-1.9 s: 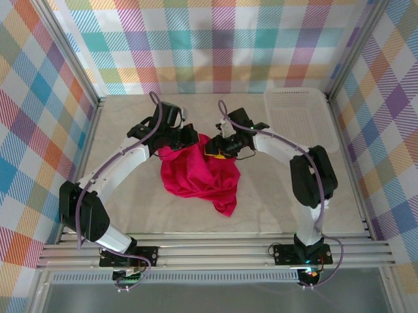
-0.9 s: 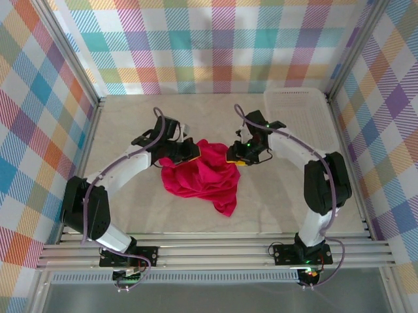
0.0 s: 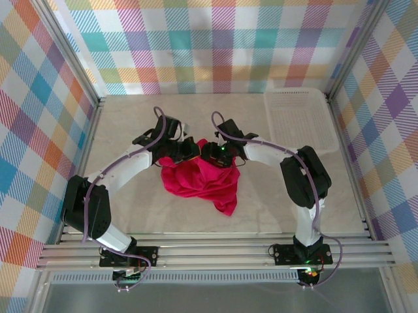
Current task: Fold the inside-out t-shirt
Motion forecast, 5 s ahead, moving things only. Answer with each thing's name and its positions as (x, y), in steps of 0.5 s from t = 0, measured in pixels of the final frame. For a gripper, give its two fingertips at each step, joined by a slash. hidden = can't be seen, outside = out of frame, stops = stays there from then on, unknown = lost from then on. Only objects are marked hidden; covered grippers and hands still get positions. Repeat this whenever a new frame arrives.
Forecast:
robot's left gripper: (200, 154)/(200, 154) (197, 152)/(197, 152) (192, 148)/(192, 148) (184, 155)/(190, 152) (196, 151)/(207, 150) (206, 156)/(206, 156) (189, 133)/(189, 133) (177, 160)/(177, 160) (177, 170)/(182, 169) (155, 170)/(165, 166) (163, 171)/(175, 163)
robot's right gripper: (200, 157)/(214, 162) (203, 161)/(203, 161) (212, 142)/(212, 142) (218, 134)/(218, 134) (229, 154)/(235, 157) (224, 149)/(233, 154) (211, 154)/(211, 154) (223, 154)/(223, 154) (228, 165)/(238, 168) (190, 159)/(199, 159) (197, 170)/(197, 170)

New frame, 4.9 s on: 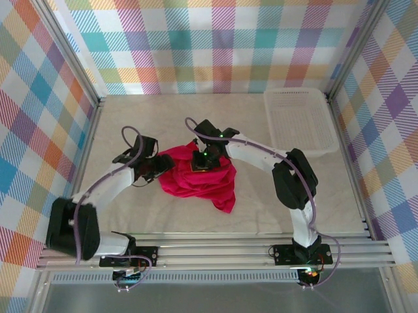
red t-shirt: (199, 172) (198, 170) (197, 168) (196, 167) (198, 163) (201, 160) (205, 160) (214, 159) (220, 155) (211, 126) (187, 94)
robot's left gripper: (158, 173)/(170, 165) (164, 157)/(171, 152) (161, 157)/(169, 151) (159, 157)/(169, 151) (162, 167)/(171, 161) (164, 165)/(174, 159) (160, 166)/(171, 160) (170, 166)/(178, 160) (188, 153)/(195, 148) (154, 73)/(154, 73) (128, 55)/(128, 55)
robot's right gripper: (196, 169)/(196, 169) (219, 143)/(219, 143) (230, 138)/(231, 138) (203, 168)/(218, 170) (216, 137)/(216, 137) (216, 123)/(216, 123) (254, 117)/(254, 117) (253, 114)/(253, 114) (250, 113)/(250, 113) (274, 85)/(274, 85) (272, 97)/(272, 97)

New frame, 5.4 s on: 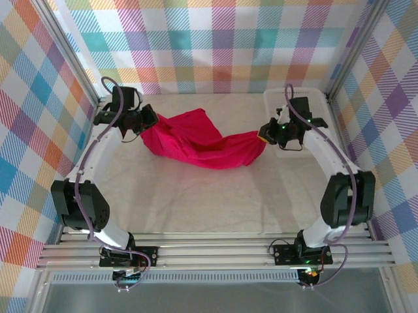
red t-shirt: (197, 143) (193, 119) (189, 136) (187, 145) (187, 146) (188, 147) (190, 148) stops
robot's left gripper: (155, 119)/(155, 119) (148, 93)/(148, 93) (170, 165)/(170, 165) (158, 170)/(172, 164) (145, 168)/(159, 160) (142, 159)/(149, 153) (168, 151)/(179, 148) (206, 169)/(219, 171) (217, 159)/(217, 159) (215, 161)/(215, 161) (212, 161)/(212, 161)
robot's right gripper: (259, 135)/(259, 135) (251, 92)/(251, 92) (245, 135)/(253, 141) (206, 165)/(217, 169) (189, 180)/(192, 181) (235, 152)/(235, 152) (230, 164)/(230, 164) (226, 156)/(226, 156) (233, 159)/(233, 159) (238, 160)/(246, 163) (225, 166)/(234, 170)

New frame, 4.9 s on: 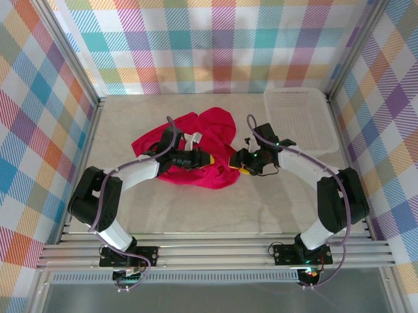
robot's left gripper: (213, 161)/(213, 161) (202, 159)/(204, 158) (207, 160)/(216, 159) (211, 169)/(226, 171) (219, 164)/(219, 164) (205, 146)/(205, 146) (202, 170)/(202, 170) (196, 166)/(196, 166) (189, 160)/(189, 160) (189, 155)/(189, 155) (189, 156)/(189, 156)
robot's right gripper: (230, 166)/(239, 170) (228, 149)/(228, 149) (233, 146)/(233, 146) (231, 146)/(231, 146) (232, 145)/(232, 145) (227, 153)/(227, 153) (225, 157)/(226, 157) (210, 163)/(217, 167) (213, 150)/(213, 150) (217, 137)/(217, 137) (203, 161)/(207, 162)

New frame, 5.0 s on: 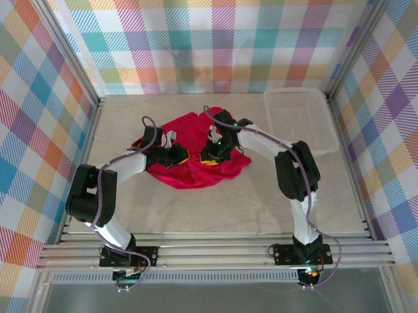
robot's left gripper: (189, 156)/(189, 156) (189, 157)/(189, 157) (189, 157)/(189, 157) (189, 157)/(189, 157) (187, 157)/(189, 154) (178, 159)/(182, 155) (145, 168)/(155, 160) (149, 176)/(156, 170) (145, 171)/(145, 171) (140, 162)/(140, 162) (141, 162)/(141, 162)
robot's right gripper: (203, 161)/(207, 162) (213, 146)/(221, 147) (208, 155)/(211, 155) (207, 160)/(208, 160) (218, 159)/(218, 159) (224, 182)/(232, 182) (199, 179)/(212, 176) (195, 176)/(201, 173) (214, 128)/(214, 128) (228, 137)/(228, 137) (227, 149)/(235, 149)

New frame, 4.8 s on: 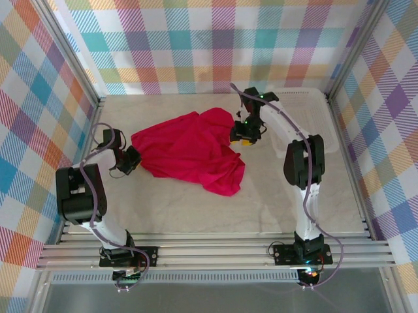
red t-shirt: (194, 150) (194, 150) (190, 150) (186, 150) (183, 149) (183, 149) (183, 149) (184, 154) (184, 156) (187, 156) (191, 148)
robot's left gripper: (140, 162)/(140, 162) (142, 163)/(142, 163) (141, 163)/(141, 163) (132, 164)/(132, 164) (129, 164)/(129, 164) (131, 165)/(131, 165) (129, 165)/(129, 165) (133, 176)/(133, 176) (133, 175)/(133, 175) (132, 174)/(132, 174) (134, 150)/(134, 150)
robot's right gripper: (233, 142)/(241, 144) (214, 161)/(225, 162) (214, 172)/(214, 172) (256, 133)/(256, 133) (227, 153)/(238, 152) (168, 166)/(180, 162) (211, 158)/(211, 158) (248, 187)/(256, 189) (207, 173)/(224, 171) (242, 186)/(242, 186) (242, 139)/(242, 139)

